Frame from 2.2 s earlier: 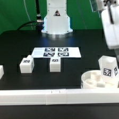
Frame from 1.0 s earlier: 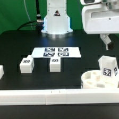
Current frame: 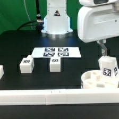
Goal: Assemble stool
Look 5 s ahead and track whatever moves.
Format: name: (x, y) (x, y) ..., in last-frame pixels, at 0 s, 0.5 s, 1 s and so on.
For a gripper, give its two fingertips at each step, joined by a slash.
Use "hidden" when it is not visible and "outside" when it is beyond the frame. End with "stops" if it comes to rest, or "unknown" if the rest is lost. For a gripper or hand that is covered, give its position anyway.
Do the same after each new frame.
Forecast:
white stool leg: (109, 70) (109, 70) (109, 70) (109, 70) (110, 70) (112, 70) (114, 70) (114, 71) (114, 71) (115, 72) (115, 72)
gripper: (109, 55)/outside (110, 61)/outside (108, 67)/(118, 58) (110, 67)/(116, 61) (109, 66)/(117, 62) (108, 65)/outside (109, 64)/outside (109, 63)/outside (111, 63)/outside (116, 62)/(118, 67) (118, 62)/(117, 67)

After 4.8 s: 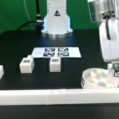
gripper: (117, 62)/(117, 67) (118, 62)/(117, 67) (116, 53)/(117, 61) (118, 50)/outside (96, 50)/(107, 55) (87, 52)/(102, 55) (79, 54)/(105, 55) (72, 56)/(99, 54) (59, 58)/(85, 55) (48, 60)/(71, 59) (42, 61)/(65, 61)

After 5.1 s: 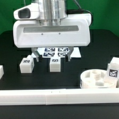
white stool leg: (55, 64) (55, 64) (55, 64) (55, 64) hidden hidden hidden hidden hidden (67, 48) (71, 52)
gripper: (42, 61)/(65, 61) (45, 61)/(66, 61) (43, 62)/(64, 62) (44, 61)/(63, 60) (45, 62)/(64, 62) (47, 64)/(63, 64) (50, 62)/(60, 63) (56, 44)/(66, 44) (56, 49)/(67, 50) (62, 47)/(73, 47) (66, 46)/(79, 45)

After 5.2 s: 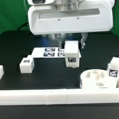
white stool leg: (72, 54) (76, 58) (85, 59) (90, 61) (91, 64) (91, 66) (92, 68) stops
gripper: (66, 48)/(78, 47) (74, 49)/(87, 48) (76, 49)/(89, 49) (85, 53)/(98, 52) (84, 54)/(97, 54) (85, 57)/(97, 57) (85, 59)/(98, 59) (79, 59)/(102, 59) (75, 52)/(101, 51) (75, 54)/(101, 53) (75, 56)/(101, 55)

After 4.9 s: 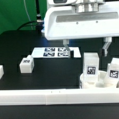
white stool leg: (113, 72) (113, 72) (113, 72) (114, 72) (115, 71) (115, 69) (115, 68) (114, 67) (112, 66) (109, 64) (107, 64)
white stool leg: (91, 68) (91, 68) (91, 68) (91, 69) (94, 69) (99, 70) (102, 71) (104, 72) (106, 72) (109, 73) (110, 73)
gripper: (74, 57)/(100, 56) (78, 62)/(105, 60) (82, 64)/(99, 63) (84, 64)/(98, 64) (85, 63)/(98, 65) (88, 63)/(97, 66) (92, 62)/(97, 66) (97, 62)/(96, 66) (103, 62)/(98, 67) (108, 62)/(102, 67) (110, 61)/(102, 68)

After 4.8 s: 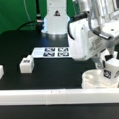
gripper: (109, 62)/(103, 67) (113, 55)/(105, 64) (110, 55)/(108, 63) (107, 55)/outside (102, 56)/outside (102, 58)/outside (100, 63)/outside (100, 65)/outside (101, 67)/outside (108, 67)/(118, 64) (107, 67)/(118, 65)

